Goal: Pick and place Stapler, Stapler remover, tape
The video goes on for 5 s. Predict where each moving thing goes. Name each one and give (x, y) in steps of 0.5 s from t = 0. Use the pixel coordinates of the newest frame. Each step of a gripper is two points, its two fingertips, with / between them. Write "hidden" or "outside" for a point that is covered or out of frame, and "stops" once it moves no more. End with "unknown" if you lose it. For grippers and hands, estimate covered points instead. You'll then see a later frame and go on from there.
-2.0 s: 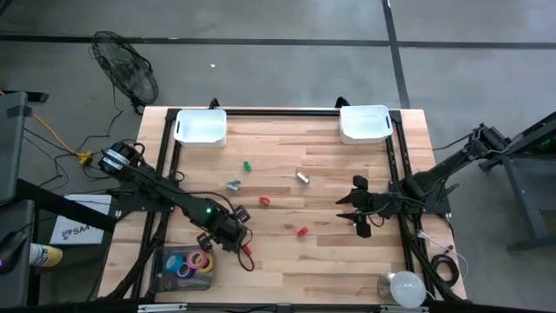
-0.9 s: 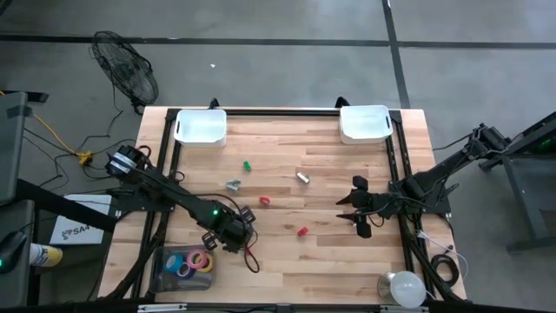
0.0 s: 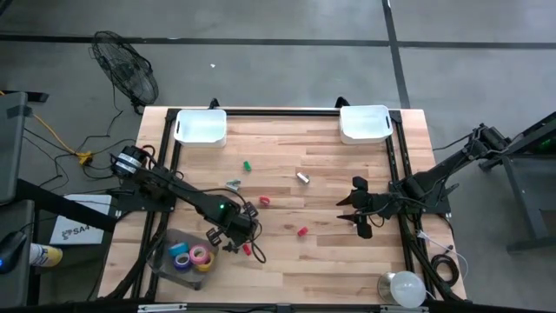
robot's left gripper: (240, 228)/(238, 229) (245, 230)/(243, 231) (237, 224)/(234, 227) (209, 248)/(207, 250) (191, 265)/(189, 269) (183, 274)/(182, 277) (178, 276)/(177, 280) (180, 278)/(179, 282) (180, 277)/(180, 281) (181, 279)/(181, 283) (191, 282)/(193, 285)

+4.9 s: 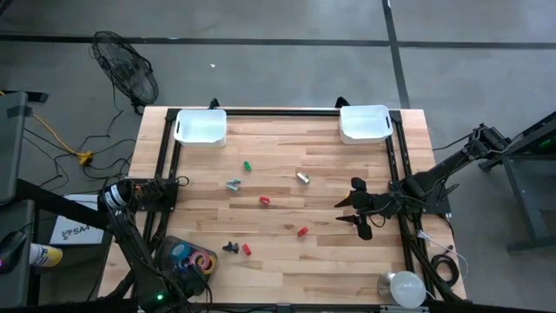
black staple remover: (230, 248) (230, 248) (230, 248) hidden hidden hidden hidden hidden hidden hidden (208, 125)
robot's left gripper: (186, 283)/(187, 286) (194, 276)/(198, 284) (203, 258)/(210, 269) (231, 224)/(234, 237) (228, 231)/(231, 247) (227, 238)/(229, 255) (229, 238)/(232, 254) (230, 243)/(231, 251) (239, 217)/(241, 225) (232, 157)/(234, 164) (208, 121)/(212, 127)
robot's right gripper: (336, 218)/(335, 208) (340, 229)/(338, 218) (341, 230)/(338, 219) (349, 236)/(343, 226) (355, 236)/(349, 226) (357, 237)/(350, 228) (357, 237)/(350, 228) (357, 237)/(350, 228) (345, 234)/(339, 223) (336, 219)/(333, 208) (331, 203)/(330, 191)

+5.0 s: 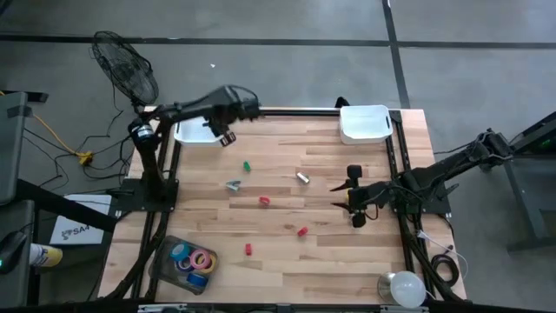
robot's left gripper: (208, 121)/(212, 127) (204, 122)/(210, 126) (203, 119)/(212, 126) (210, 121)/(214, 129) (222, 150)/(218, 156) (216, 159)/(208, 170) (234, 166)/(223, 181) (233, 177)/(222, 192) (236, 177)/(226, 192) (243, 175)/(234, 191) (238, 180)/(232, 192)
robot's right gripper: (331, 203)/(330, 191) (331, 189)/(331, 178) (330, 184)/(331, 173) (333, 185)/(334, 175) (334, 185)/(336, 175) stops

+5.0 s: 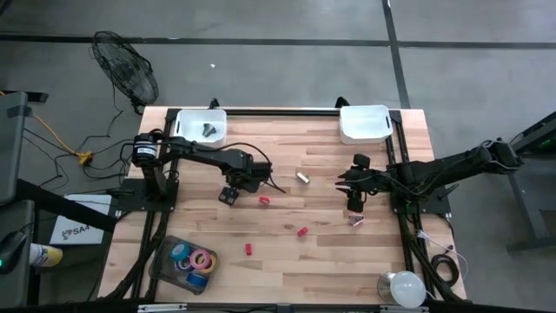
robot's left gripper: (238, 180)/(232, 192) (235, 185)/(234, 189) (233, 176)/(231, 180) (225, 148)/(223, 152) (208, 125)/(209, 129) (199, 121)/(201, 124) (201, 118)/(205, 122) (200, 117)/(203, 122) (198, 115)/(204, 125) (207, 118)/(209, 129) (237, 110)/(235, 123)

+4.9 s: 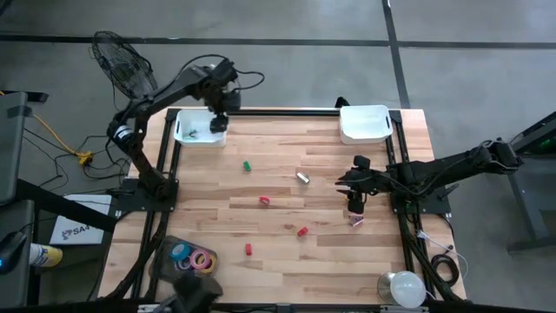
robot's left gripper: (227, 112)/(227, 124) (265, 124)/(260, 137) (264, 127)/(259, 141) (252, 124)/(248, 138) (252, 123)/(248, 137) (252, 123)/(249, 137) (252, 123)/(249, 137) (252, 123)/(248, 137) (252, 123)/(248, 137) (252, 123)/(249, 137) (263, 128)/(259, 141)
robot's right gripper: (337, 190)/(339, 180) (342, 181)/(345, 172) (328, 178)/(332, 169) (313, 183)/(318, 175) (309, 189)/(315, 182) (306, 188)/(311, 182) (302, 189)/(311, 179) (297, 182)/(306, 172) (301, 180)/(306, 174) (301, 180)/(304, 176) (296, 174)/(298, 169)

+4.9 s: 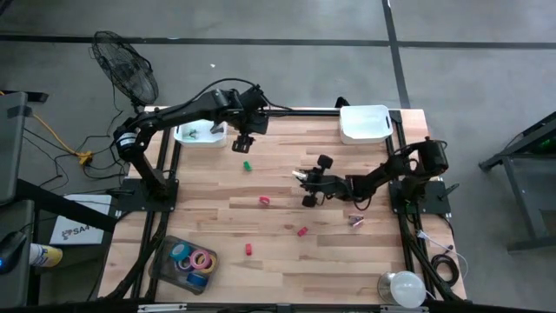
small silver stapler: (300, 176) (300, 167) (300, 159) (299, 162) (300, 160) (300, 160) hidden hidden hidden hidden hidden
robot's left gripper: (257, 125)/(254, 139) (285, 135)/(280, 149) (302, 152)/(294, 166) (302, 150)/(295, 164) (302, 151)/(295, 164) (300, 156)/(297, 161) (299, 156)/(297, 161) (299, 153)/(297, 158) (287, 137)/(285, 142) (249, 120)/(248, 125) (215, 117)/(215, 122)
robot's right gripper: (297, 177)/(299, 172) (298, 163)/(300, 158) (297, 159)/(300, 154) (297, 163)/(300, 157) (297, 162)/(300, 157) (297, 162)/(300, 156) (297, 162)/(300, 156) (298, 160)/(304, 150) (300, 163)/(306, 153) stops

